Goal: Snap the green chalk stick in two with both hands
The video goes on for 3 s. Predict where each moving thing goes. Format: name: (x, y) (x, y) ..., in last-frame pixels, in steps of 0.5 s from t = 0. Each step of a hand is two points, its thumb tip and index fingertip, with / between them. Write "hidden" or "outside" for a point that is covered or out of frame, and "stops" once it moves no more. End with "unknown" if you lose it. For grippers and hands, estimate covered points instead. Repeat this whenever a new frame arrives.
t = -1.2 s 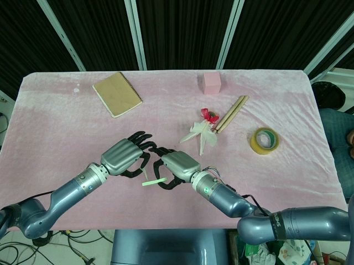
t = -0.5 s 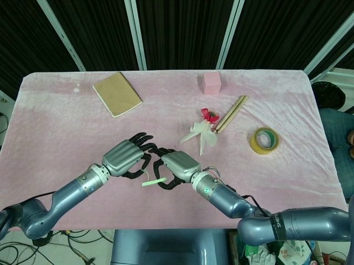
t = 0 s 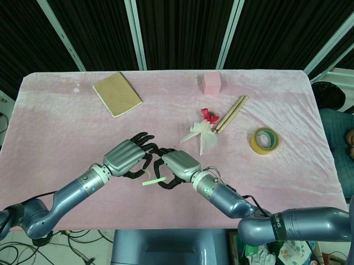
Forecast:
light green stick-shaped pad: (154, 181) (166, 176) (190, 170) (209, 170) (214, 176) (213, 181) (213, 183)
thin light green strip: (148, 174) (145, 171) (123, 167) (104, 170) (101, 178) (103, 183) (103, 184)
left robot hand: (144, 171)/(144, 168) (138, 169)/(137, 167) (114, 165)/(114, 163) (96, 170)/(96, 167) (94, 178)/(94, 176) (93, 180)/(99, 161) (76, 179)/(84, 145)
right robot hand: (159, 183)/(159, 178) (170, 178)/(170, 174) (194, 172)/(194, 168) (213, 172)/(213, 169) (217, 178)/(217, 175) (218, 186)/(215, 164) (244, 179)/(244, 142)

